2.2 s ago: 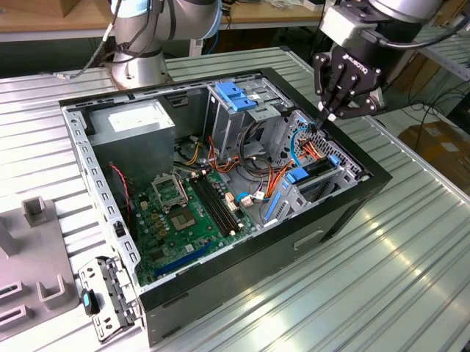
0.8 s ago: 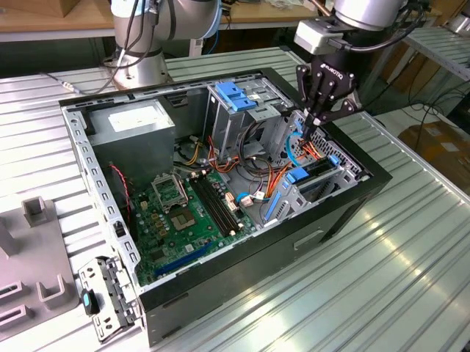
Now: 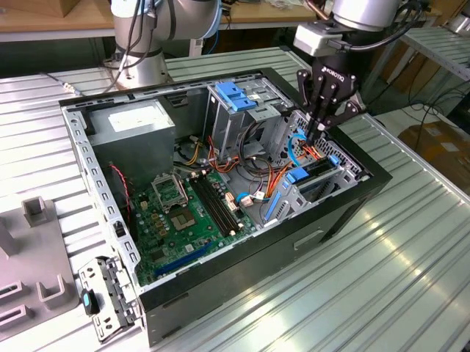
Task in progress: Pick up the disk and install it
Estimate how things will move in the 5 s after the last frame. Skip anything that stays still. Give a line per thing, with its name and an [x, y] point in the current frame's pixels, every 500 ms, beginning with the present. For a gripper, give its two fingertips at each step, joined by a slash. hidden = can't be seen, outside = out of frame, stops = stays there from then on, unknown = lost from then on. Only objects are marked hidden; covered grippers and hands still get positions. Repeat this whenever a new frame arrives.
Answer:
gripper: [312, 134]/[315, 137] [312, 136]/[315, 139] [310, 137]/[316, 142] [313, 139]/[315, 141] [316, 144]/[318, 146] [319, 148]/[321, 151] [319, 149]/[321, 151] [318, 149]/[321, 151] [319, 149]/[321, 152] stops

